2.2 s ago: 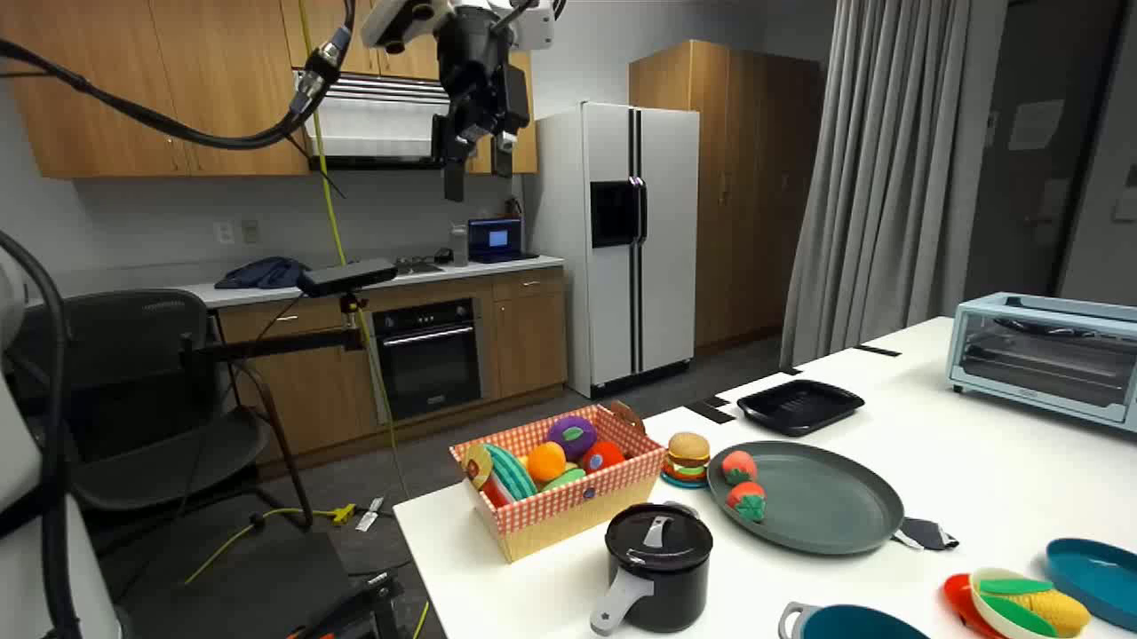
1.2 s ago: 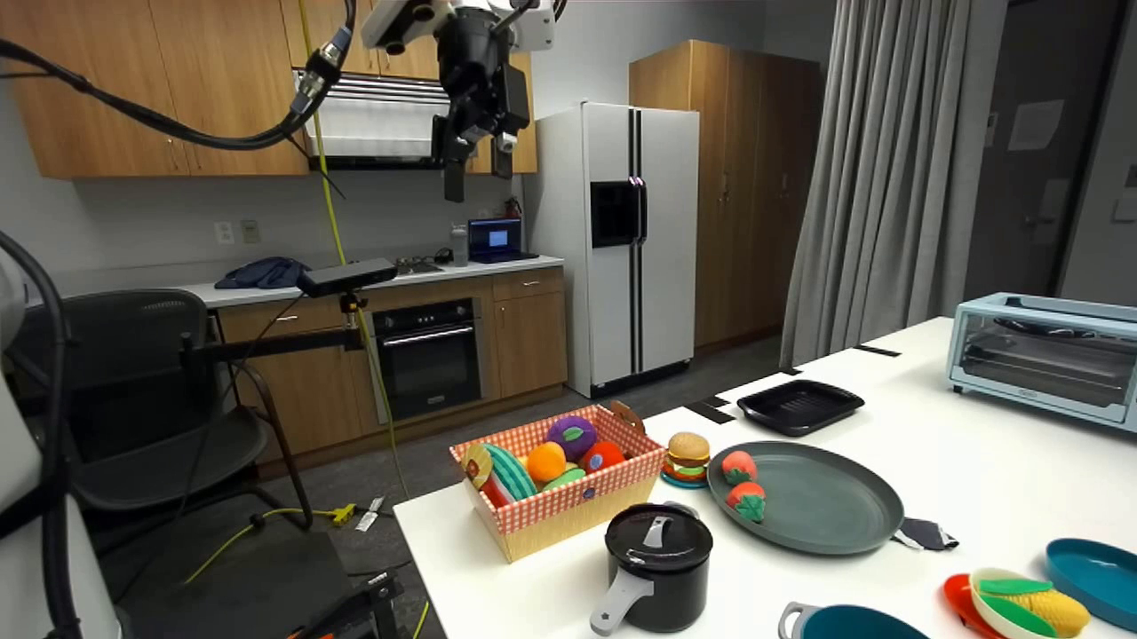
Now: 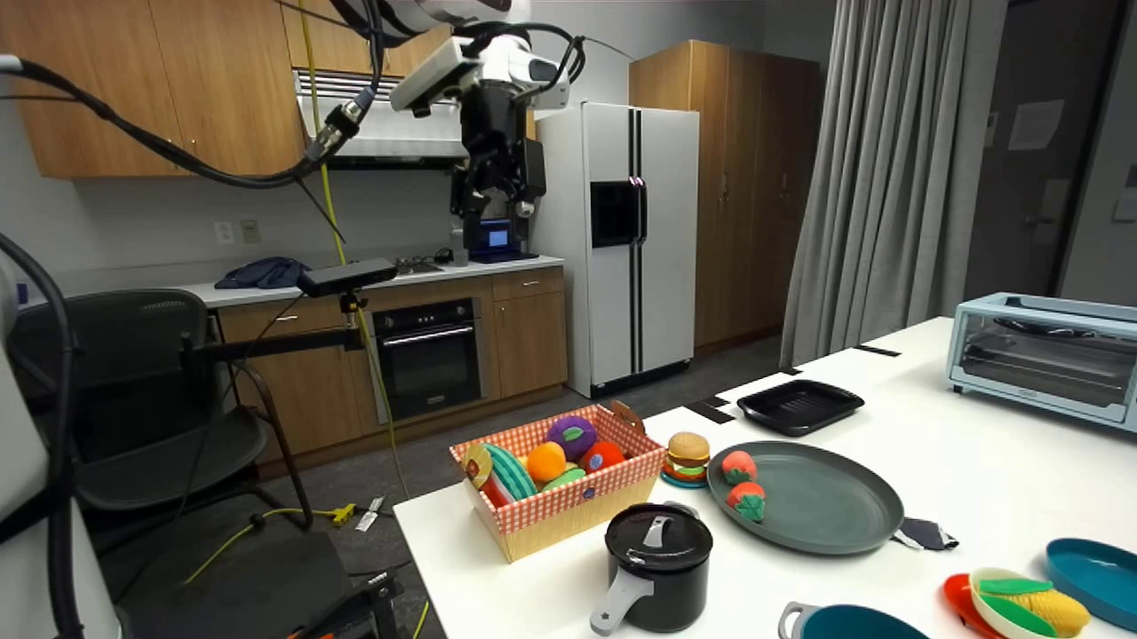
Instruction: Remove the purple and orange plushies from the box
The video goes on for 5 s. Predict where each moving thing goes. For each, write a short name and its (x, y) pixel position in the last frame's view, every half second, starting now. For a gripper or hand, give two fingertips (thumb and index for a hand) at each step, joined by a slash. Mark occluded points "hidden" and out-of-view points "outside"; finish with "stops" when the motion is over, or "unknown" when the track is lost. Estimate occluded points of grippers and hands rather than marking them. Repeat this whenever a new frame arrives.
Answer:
purple plush fruit: (570, 438) (570, 438) (570, 438) (570, 438) (570, 438) (570, 438) (570, 438) (571, 438) (577, 437) (610, 425) (644, 413)
gripper: (518, 238)/(474, 247) (524, 281)/(485, 281) (552, 321)/(515, 316) (567, 364)/(531, 353) (581, 391)/(546, 377) (595, 413)/(561, 398) (597, 427)/(563, 412) (596, 443)/(570, 431) (586, 438)/(575, 432) (583, 406)/(576, 402) (626, 385)/(620, 382)

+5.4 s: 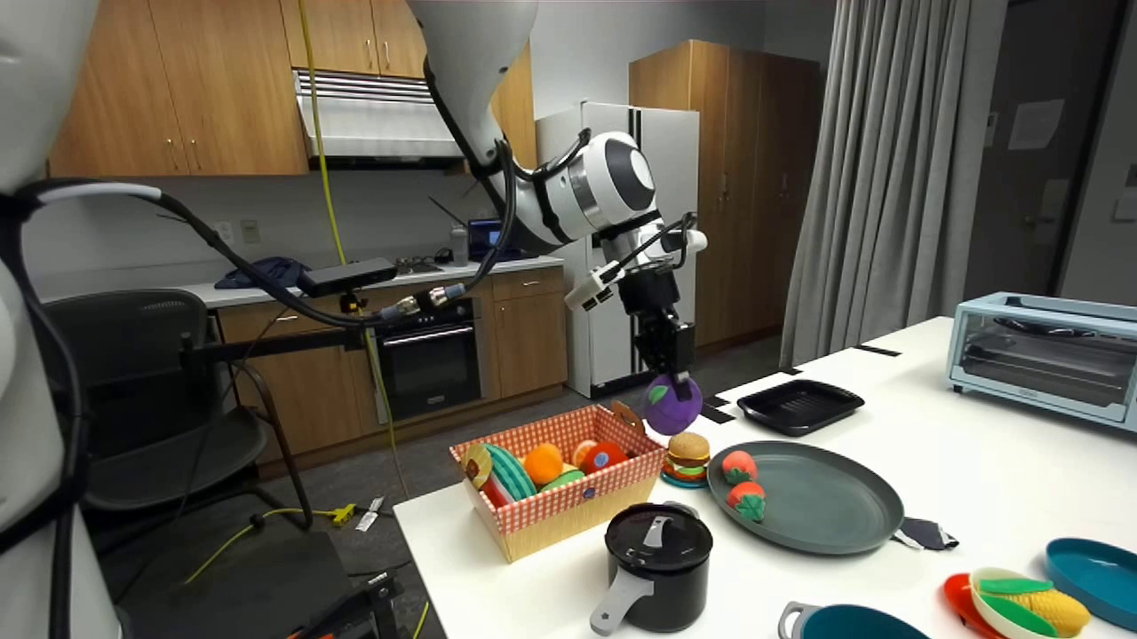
purple plush fruit: (672, 403) (700, 410) (728, 417) (755, 407) (756, 444) (769, 462) (792, 465) stops
gripper: (683, 398)/(676, 397) (718, 409)/(714, 410) (738, 408)/(734, 410) (765, 399)/(761, 401) (770, 381)/(760, 388) (771, 375)/(754, 387) (739, 380)/(725, 388) (711, 385)/(697, 392) (666, 372)/(652, 375) (612, 380)/(598, 376) (574, 408)/(562, 399)

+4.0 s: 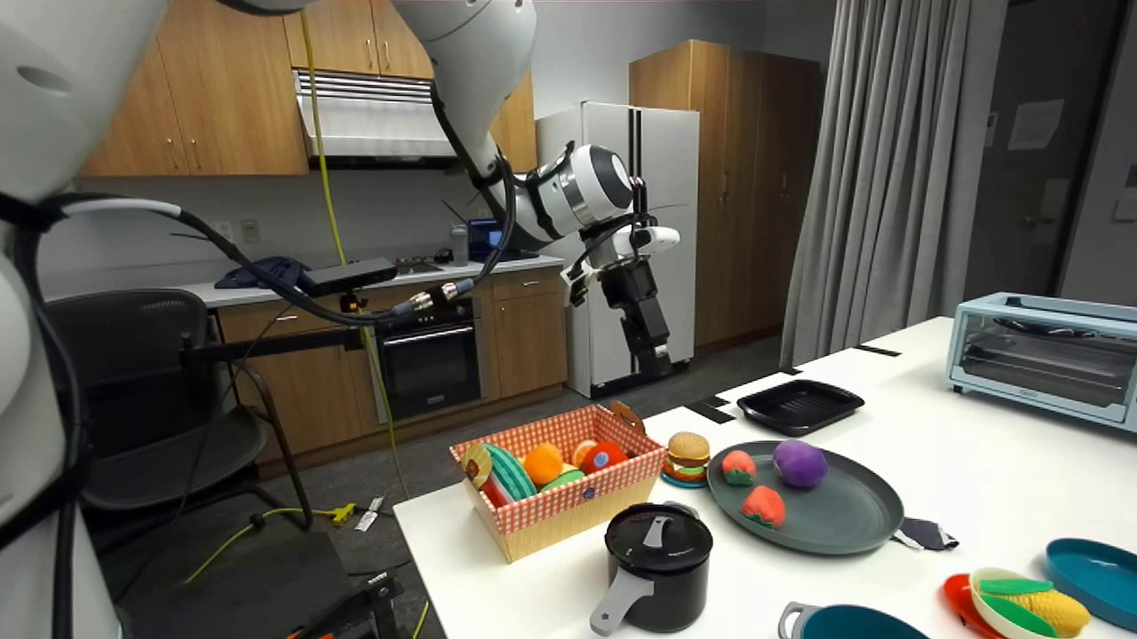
orange plush fruit: (544, 463) (544, 463) (544, 463) (544, 463) (544, 463) (544, 463) (544, 463) (547, 456) (557, 436) (567, 415) (592, 396)
gripper: (666, 372)/(652, 375) (612, 380)/(598, 376) (574, 408)/(562, 399) (555, 428)/(544, 416) (553, 436)/(542, 423) (558, 450)/(546, 435) (556, 462)/(544, 447) (551, 471)/(541, 459) (549, 466)/(545, 461) (563, 425)/(559, 422) (597, 400)/(593, 397)

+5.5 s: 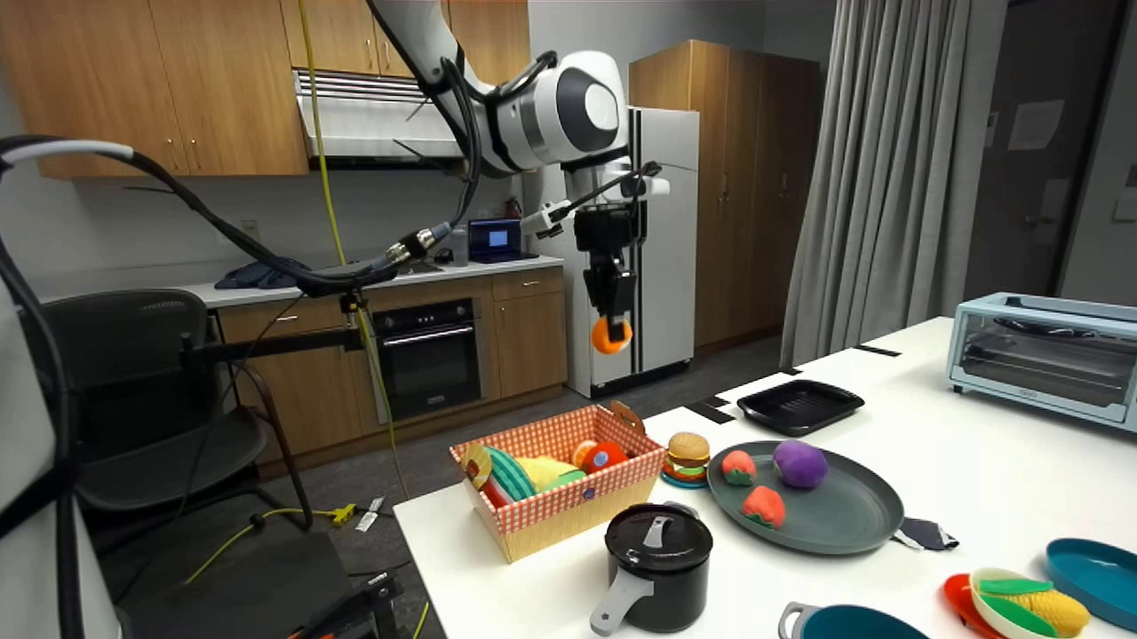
orange plush fruit: (611, 334) (636, 267) (673, 269) (704, 279) (732, 288) (751, 304) (766, 426) (783, 574) (779, 569) (784, 575) (786, 578)
human hand: outside outside (46, 364)/(92, 394) (79, 367)/(120, 398) (120, 370)/(159, 399) (116, 363)/(163, 386) (64, 348)/(108, 369) (0, 337)/(34, 353) outside outside outside
gripper: (617, 340)/(611, 337) (642, 270)/(636, 267) (679, 270)/(674, 266) (709, 290)/(704, 287) (738, 294)/(733, 292) (759, 294)/(752, 290) (771, 279)/(753, 271) (742, 264)/(723, 256) (687, 243)/(664, 236) (650, 246)/(621, 247) (606, 273)/(573, 276)

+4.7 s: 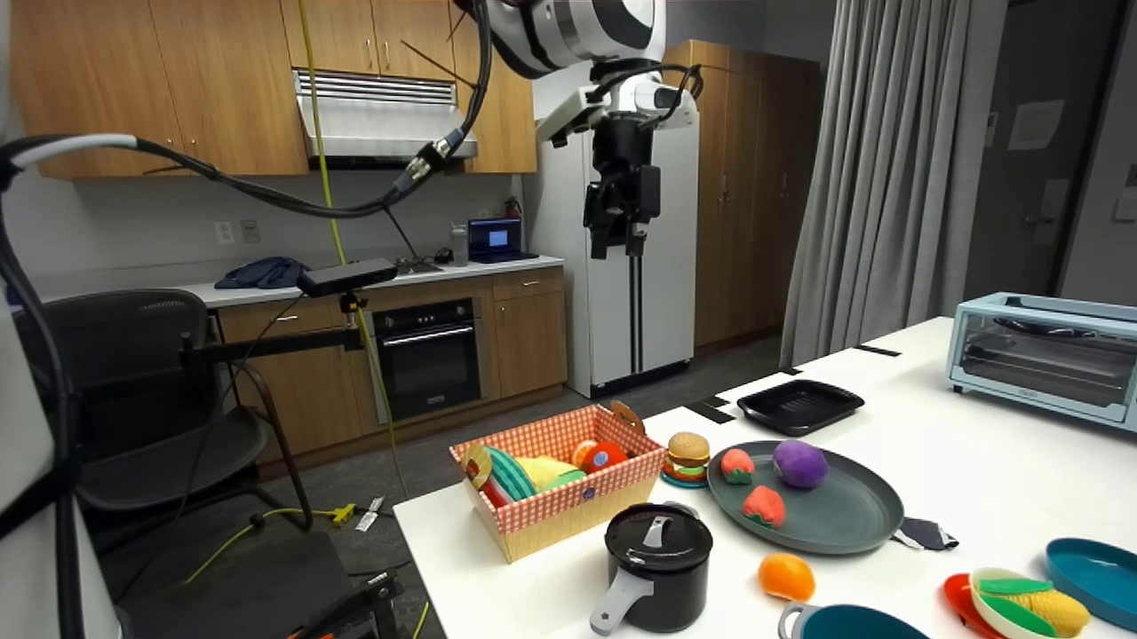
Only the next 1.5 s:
gripper: (632, 255)/(600, 258) (578, 295)/(547, 297) (524, 335)/(497, 333) (514, 335)/(488, 333)

